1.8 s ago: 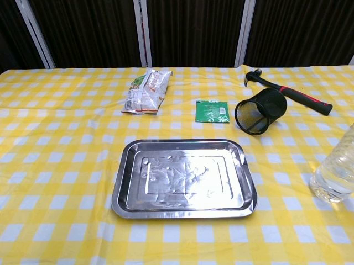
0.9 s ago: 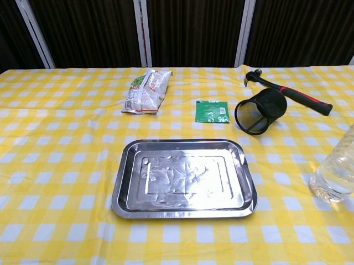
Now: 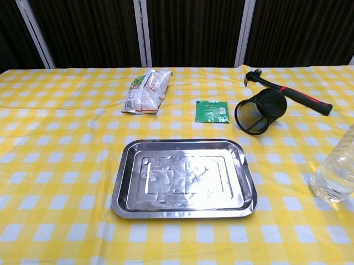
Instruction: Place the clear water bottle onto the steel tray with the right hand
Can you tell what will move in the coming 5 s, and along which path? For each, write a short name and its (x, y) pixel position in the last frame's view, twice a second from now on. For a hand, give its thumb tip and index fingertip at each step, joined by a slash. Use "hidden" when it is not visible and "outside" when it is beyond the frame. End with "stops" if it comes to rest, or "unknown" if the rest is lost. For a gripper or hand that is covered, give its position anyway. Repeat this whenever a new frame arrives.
clear water bottle: (348, 156) (348, 156) (347, 153) (350, 155) (353, 156) (336, 125) (301, 115) (280, 95) (302, 48) (320, 8) (305, 44)
right robot hand: outside outside (353, 174)/(337, 135) (342, 169)/(334, 143) (335, 163)/(332, 146) (308, 142)/(304, 124) (271, 140)/(269, 122) (246, 129)/(246, 111) (270, 66)/(269, 54) outside outside

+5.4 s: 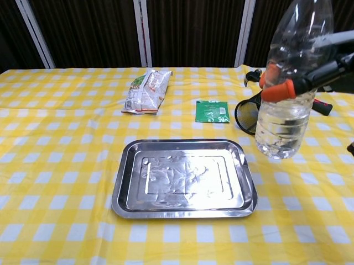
clear water bottle: (294, 73) (310, 49) (326, 17) (313, 54) (247, 88) (231, 94) (329, 87) (327, 92) (212, 103) (314, 84) (326, 112)
right robot hand: (261, 96)/(260, 86) (280, 61)/(277, 52) (298, 16)/(294, 8) (282, 68)/(278, 57) (210, 114)/(210, 100) (194, 117)/(198, 101) (300, 105)/(298, 93) (304, 108)/(298, 94) (176, 137)/(178, 120) (278, 110)/(275, 97) (307, 123)/(302, 108)

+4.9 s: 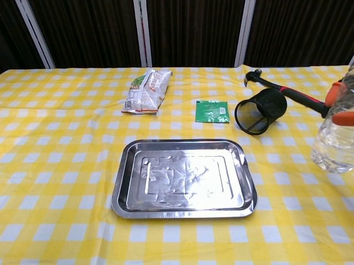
clear water bottle: (348, 113) (241, 109) (223, 116) (218, 133) (212, 134) (208, 147) (214, 150) (224, 151) (226, 155) (227, 156) (230, 158)
steel tray: (184, 179) (184, 179) (184, 179) (184, 179) (184, 179) (184, 180) (185, 183) (186, 184) (187, 185) stops
right robot hand: (332, 119)/(326, 105) (205, 139)/(207, 121) (193, 142)/(201, 124) (188, 156)/(196, 138) (182, 156)/(192, 138) (179, 171)/(185, 152) (186, 176)/(186, 155) (198, 179)/(193, 157) (201, 187)/(192, 165) (203, 188)/(190, 159) (207, 203)/(194, 155)

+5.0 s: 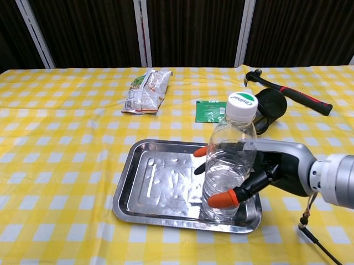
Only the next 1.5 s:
right robot hand: (207, 203)/(194, 155) (240, 192)/(222, 142) (332, 180)/(302, 121) outside

